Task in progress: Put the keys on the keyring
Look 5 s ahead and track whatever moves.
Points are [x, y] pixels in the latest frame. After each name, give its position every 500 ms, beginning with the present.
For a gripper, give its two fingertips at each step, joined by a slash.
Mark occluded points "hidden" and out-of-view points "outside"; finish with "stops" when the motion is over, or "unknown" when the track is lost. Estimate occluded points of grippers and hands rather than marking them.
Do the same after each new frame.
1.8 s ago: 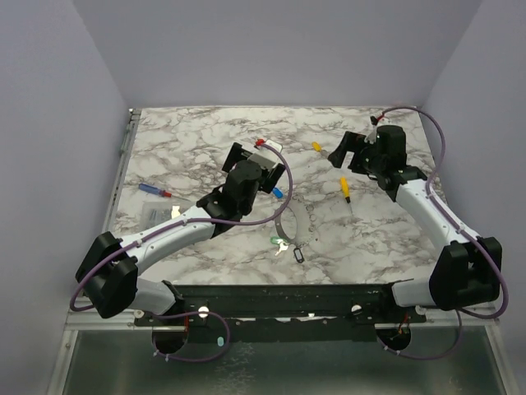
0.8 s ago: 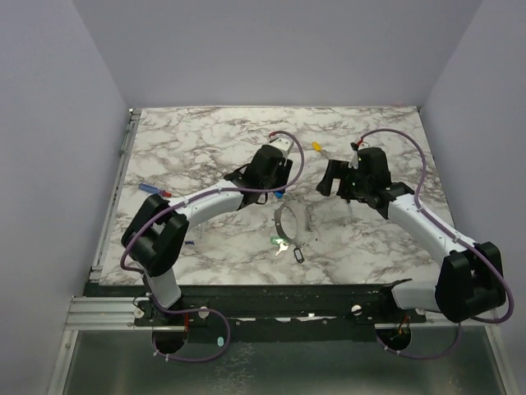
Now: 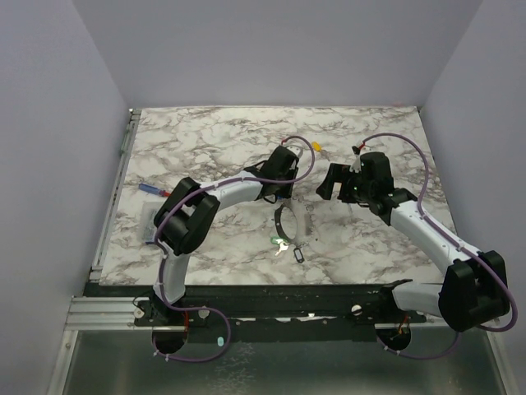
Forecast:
large metal keyring: [293, 221] [293, 221] [293, 221] [291, 217] [285, 202] [277, 212] [264, 212] [265, 228] [269, 228] [268, 229] [264, 233]
blue-tagged key: [278, 193] hidden hidden [277, 193] hidden hidden hidden [275, 217] [273, 221] hidden hidden
green-tagged key: [279, 244] [279, 244] [279, 244] [279, 244] [278, 230] [274, 237] [260, 228] [268, 245] [271, 241] stops
black-tagged key: [298, 254] [298, 254] [298, 254] [298, 254] [293, 234] [285, 238] [265, 236] [266, 257] stops
robot's left gripper: [286, 190]/[290, 191] [288, 192]/[292, 194] [292, 194]/[292, 194] [288, 192]/[288, 192] [290, 181]/[290, 181] [281, 187]/[281, 187] [266, 202]/[266, 202] [267, 208]/[267, 208] [271, 215]/[271, 215] stops
robot's right gripper: [318, 190]/[341, 193] [318, 191]/[341, 194] [318, 191]/[341, 194] [318, 189]/[340, 189] [321, 190]/[338, 175] [311, 203]/[317, 182] [299, 208]/[299, 193] [280, 216]/[279, 208] [274, 214]/[274, 206] [272, 214]/[271, 208] [269, 215]/[269, 215]

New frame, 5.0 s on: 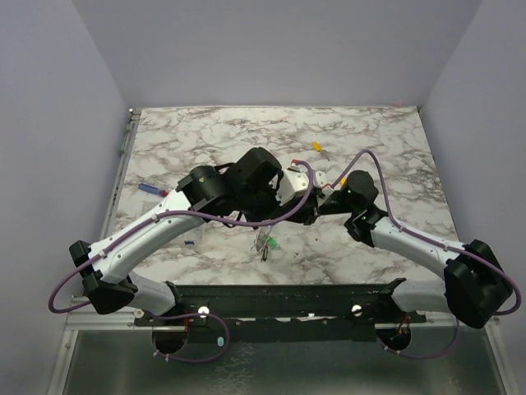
large metal keyring: [264, 233] [267, 242] [275, 234] [282, 226] [286, 230] [290, 231] [293, 243] [298, 261] stops
blue-tagged key: hidden [283, 230] [293, 227] [301, 222] [296, 218] [296, 217] hidden hidden [303, 249] stops
green-tagged key: [272, 243] [275, 249] [280, 249] [285, 245] [284, 250] [284, 248] [276, 257] [276, 285] [280, 290] stops
black-tagged key: [265, 253] [265, 258] [279, 251] [291, 242] [282, 250] [288, 253] [283, 264] [288, 288] [298, 293] stops
robot's left gripper: [271, 217]/[271, 217] [265, 191]/[279, 218] [268, 190]/[277, 207] [280, 191]/[285, 205] [288, 197]/[291, 207] [289, 198]/[291, 207] [286, 195]/[290, 209] [282, 198]/[288, 213] [262, 217]/[276, 233] [249, 209]/[265, 223] [243, 208]/[260, 220]
robot's right gripper: [269, 215]/[269, 215] [274, 221]/[274, 221] [283, 209]/[283, 209] [291, 206]/[291, 206] [292, 206]/[292, 206] [293, 206]/[293, 206] [292, 207]/[292, 207] [301, 194]/[302, 192] [309, 185]/[326, 188] [308, 227]/[324, 229] [304, 228]/[312, 228]

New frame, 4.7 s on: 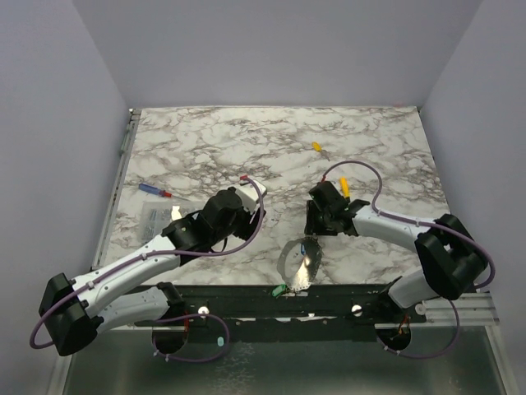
large metal keyring: [299, 263] [299, 263] [298, 264] [298, 262] [296, 248] [293, 234] [289, 232] [288, 241] [291, 236] [290, 235] [288, 233]
blue-tagged key: [303, 249] [303, 249] [303, 251] [299, 247] hidden hidden [295, 245] [282, 246] [287, 247] [288, 248] [284, 246]
green-tagged key: [280, 290] [280, 290] [280, 290] [278, 290] [283, 284] [284, 265] [283, 249] [289, 266] [291, 259] [290, 263] [288, 257]
black-tagged key: [298, 293] [298, 293] [298, 293] [298, 293] [299, 284] [295, 264] [282, 248] [287, 263] [290, 258] [288, 259] [285, 254]
robot's left gripper: [244, 210]/[260, 222] [243, 207]/[259, 219] [242, 206]/[258, 218] [241, 205]/[258, 217] [247, 204]/[262, 218] [255, 207]/[266, 223] [273, 211]/[278, 225] [286, 211]/[289, 222] [294, 213]/[296, 222] [298, 220]/[298, 220] [291, 221]/[291, 221]
robot's right gripper: [306, 230]/[319, 231] [304, 230]/[312, 230] [309, 233]/[310, 233] [308, 226]/[308, 226] [301, 221]/[301, 221] [298, 208]/[298, 208] [294, 214]/[294, 214] [295, 214]/[295, 214] [295, 216]/[295, 216] [295, 221]/[300, 199] [307, 216]/[310, 202]

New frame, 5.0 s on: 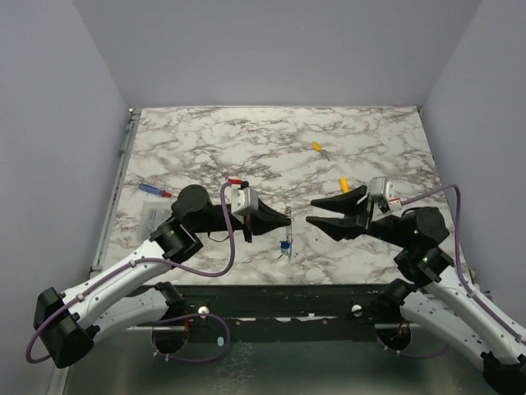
blue-tagged key: [284, 246] [285, 246] [286, 247] [284, 247] [283, 248] [291, 242] [284, 243] [284, 249] [279, 245] stops
robot's left gripper: [291, 221]/[291, 221] [291, 220]/[291, 220] [291, 220]/[291, 220] [292, 221]/[292, 221] [291, 215]/[292, 228] [287, 209]/[289, 223] [282, 199]/[283, 210] [286, 207]/[286, 219] [288, 211]/[288, 224] [289, 219]/[289, 220] [287, 219]/[287, 219]
robot's right gripper: [307, 216]/[310, 202] [299, 223]/[299, 215] [294, 222]/[294, 217] [292, 221]/[292, 219] [292, 219]/[292, 219] [293, 214]/[293, 214] [292, 217]/[292, 217] [291, 221]/[291, 221] [290, 223]/[290, 223] [290, 224]/[290, 224] [296, 218]/[302, 203]

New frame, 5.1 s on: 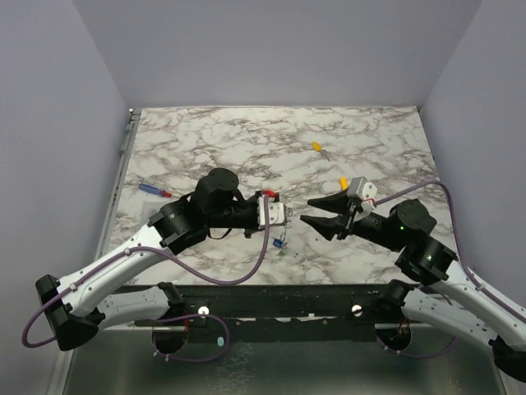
green-tagged key: [282, 253] [293, 258] [271, 258] [276, 259] [282, 261] [287, 263] [291, 263] [288, 263] [284, 263] [282, 263] [281, 255]
black-tagged key: [283, 249] [293, 254] [274, 253] [279, 254] [284, 254] [290, 255] [288, 256] [287, 256] [285, 257] [279, 257] [288, 249]
robot's left gripper: [286, 220]/[286, 220] [287, 216]/[287, 216] [286, 217]/[286, 217] [286, 217]/[286, 217] [287, 219]/[287, 219] [287, 220]/[287, 220] [287, 219]/[287, 219] [287, 219]/[287, 219] [286, 218]/[286, 218] [281, 207]/[285, 224] [266, 195]/[277, 222]
robot's right gripper: [301, 215]/[307, 202] [294, 224]/[297, 213] [285, 229]/[286, 219] [286, 227]/[287, 218] [289, 221]/[290, 212] [288, 219]/[289, 214] [289, 219]/[290, 214] [287, 220]/[288, 214] [286, 217]/[286, 217] [287, 219]/[287, 219] [293, 209]/[293, 209]

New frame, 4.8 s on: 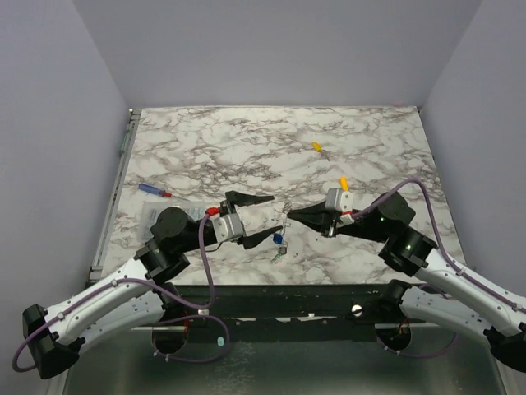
large metal keyring: [284, 225] [293, 225] [304, 213] [322, 199] [372, 179] [396, 190] [393, 196] [390, 202] [390, 201] [378, 199] [375, 202]
blue-tagged key: [278, 239] [284, 230] [298, 217] [316, 201] [365, 173] [389, 185] [386, 191] [384, 197] [383, 198] [371, 196] [368, 199]
green-tagged key: [276, 258] [289, 252] [297, 239] [311, 226] [362, 206] [381, 215] [376, 221] [371, 226] [374, 225] [363, 223] [360, 228]
black-tagged key: [283, 250] [297, 247] [304, 233] [318, 220] [373, 209] [389, 215] [384, 221] [379, 226] [382, 225] [371, 224] [368, 229]
yellow-tagged key: [319, 149] [319, 149] [319, 149] [319, 149] [319, 149] hidden hidden hidden [281, 182] hidden [284, 187]
robot's left gripper: [274, 198]/[283, 225] [253, 189]/[267, 214] [245, 183]/[262, 206] [242, 157]/[264, 173] [287, 125]/[306, 126] [316, 142]/[328, 138] [326, 141]/[333, 137] [316, 151]/[321, 146] [278, 172]/[284, 166] [272, 169]/[287, 172] [277, 168]/[286, 175]
robot's right gripper: [288, 213]/[288, 213] [297, 210]/[297, 210] [296, 210]/[296, 210] [333, 176]/[333, 176] [395, 157]/[395, 157] [418, 169]/[418, 169] [414, 178]/[414, 178] [412, 181]/[412, 181] [412, 181]/[412, 181] [397, 178]/[397, 178] [393, 181]/[393, 181]

